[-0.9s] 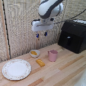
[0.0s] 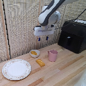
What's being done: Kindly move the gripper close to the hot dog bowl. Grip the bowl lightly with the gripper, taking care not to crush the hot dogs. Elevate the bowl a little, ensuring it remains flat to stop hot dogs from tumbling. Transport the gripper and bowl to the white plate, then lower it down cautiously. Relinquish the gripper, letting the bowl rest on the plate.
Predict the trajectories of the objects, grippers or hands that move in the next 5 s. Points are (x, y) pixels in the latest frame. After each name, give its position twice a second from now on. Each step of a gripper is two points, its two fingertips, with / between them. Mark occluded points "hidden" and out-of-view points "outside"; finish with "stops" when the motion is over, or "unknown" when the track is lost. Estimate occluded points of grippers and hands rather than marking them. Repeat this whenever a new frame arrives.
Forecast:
small white bowl: (35, 54) (35, 54) (35, 54) (35, 53) (36, 53) (36, 51) (34, 47) (32, 43) (25, 43) (18, 51) (15, 58)
yellow hot dog: (34, 53) (34, 53) (34, 53) (34, 53) (35, 52) (35, 50) (33, 46) (31, 42) (23, 42) (17, 50) (14, 57)
gripper: (48, 40)/(41, 41) (48, 46)/(41, 47) (47, 50)/(40, 52) (45, 53)/(39, 54) (44, 54)/(39, 55) (41, 52)/(40, 53) (40, 47)/(39, 47) (37, 42)/(37, 42) (29, 43)/(29, 43) (22, 48)/(22, 48) (19, 57)/(19, 57)

